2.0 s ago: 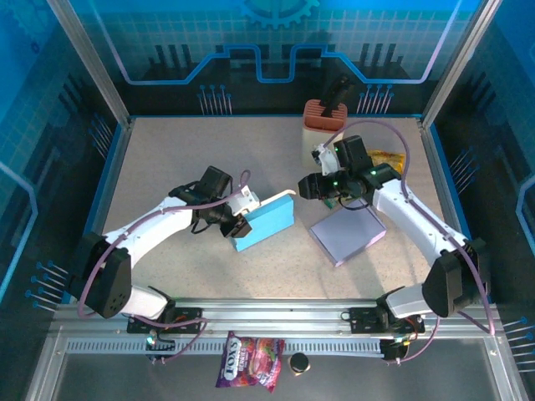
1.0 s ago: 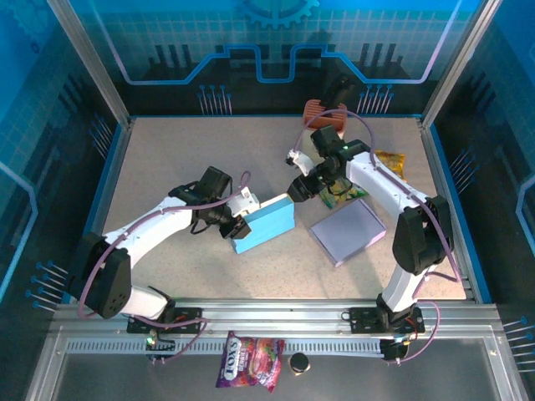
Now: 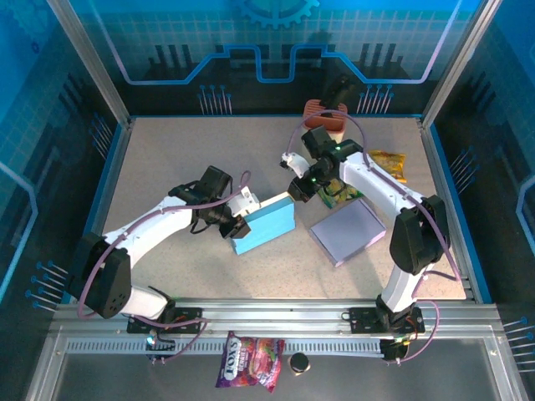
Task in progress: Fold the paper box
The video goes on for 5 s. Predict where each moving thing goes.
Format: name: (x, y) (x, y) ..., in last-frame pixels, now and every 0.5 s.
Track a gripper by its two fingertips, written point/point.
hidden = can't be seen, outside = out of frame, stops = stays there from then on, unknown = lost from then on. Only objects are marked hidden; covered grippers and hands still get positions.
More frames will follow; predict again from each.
light blue paper box: (262, 223) (262, 220) (263, 220) (261, 223) (256, 224) (253, 225) stops
robot's left gripper: (245, 224)/(249, 231) (245, 222)/(249, 228) (246, 220)/(250, 226) (245, 222)/(249, 229) (239, 213)/(248, 224) (235, 204)/(248, 215) (211, 219)/(219, 220) (206, 229)/(215, 229) (211, 223)/(218, 223) stops
robot's right gripper: (292, 196)/(293, 195) (292, 194)/(293, 194) (293, 195)/(294, 194) (294, 201)/(294, 201) (289, 206)/(289, 205) stops

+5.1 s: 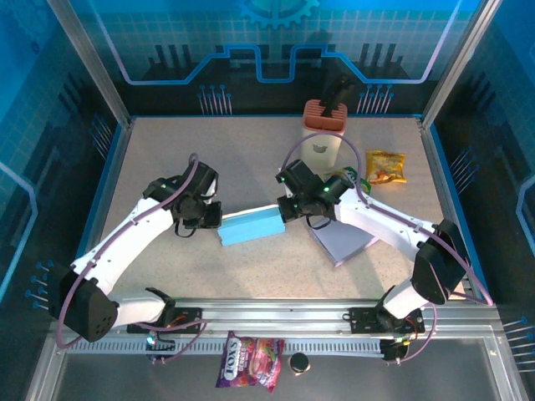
robot's right gripper: (286, 208)/(286, 208) (286, 208)/(286, 208) (286, 208)/(287, 208) (286, 208)/(287, 208) (286, 209)/(287, 209) (286, 211)/(287, 211) (283, 217)/(293, 214) (282, 196)/(295, 208) (278, 193)/(286, 210) (278, 199)/(284, 212) (279, 201)/(284, 211)

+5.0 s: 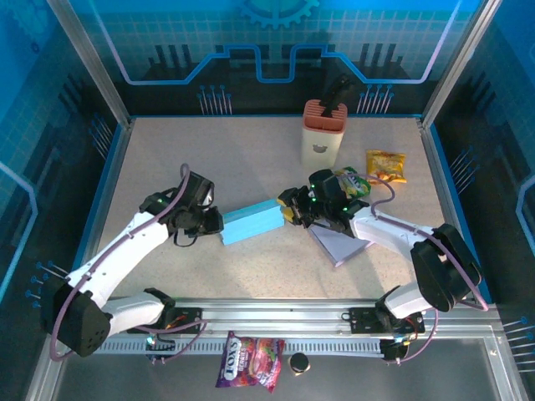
robot's left gripper: (215, 227)/(219, 226) (206, 227)/(217, 218) (211, 225)/(218, 217) (213, 226)/(218, 221) (216, 227)/(218, 224) (216, 226)/(218, 224) (217, 226)/(219, 224) (222, 240)/(224, 239) (216, 256)/(224, 252) (218, 239)/(226, 231) (197, 212)/(219, 196)
robot's right gripper: (279, 201)/(284, 211) (279, 201)/(284, 211) (279, 202)/(283, 211) (280, 202)/(284, 211) (280, 204)/(284, 213) (283, 205)/(290, 215) (285, 209)/(290, 217) (295, 228)/(300, 234) (300, 243)/(308, 252) (280, 224)/(290, 234) (344, 187)/(374, 198)

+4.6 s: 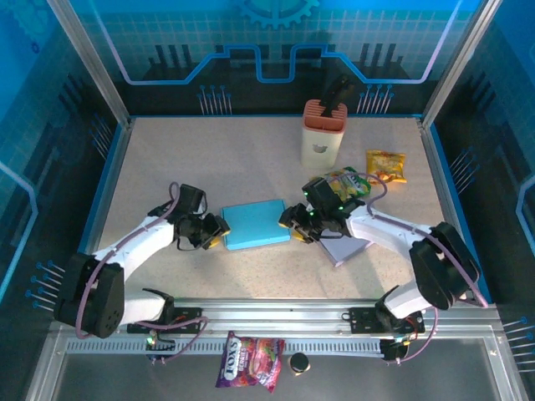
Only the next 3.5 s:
robot's left gripper: (219, 240)/(227, 232) (185, 207)/(208, 190) (153, 207)/(182, 196) (151, 204)/(181, 196) (154, 209)/(183, 201) (164, 204)/(191, 197) (165, 189)/(193, 186) (171, 192)/(198, 190)
robot's right gripper: (282, 224)/(294, 234) (371, 187)/(404, 199) (366, 209)/(396, 212) (355, 195)/(384, 196) (353, 189)/(382, 189) (351, 184)/(380, 184) stops

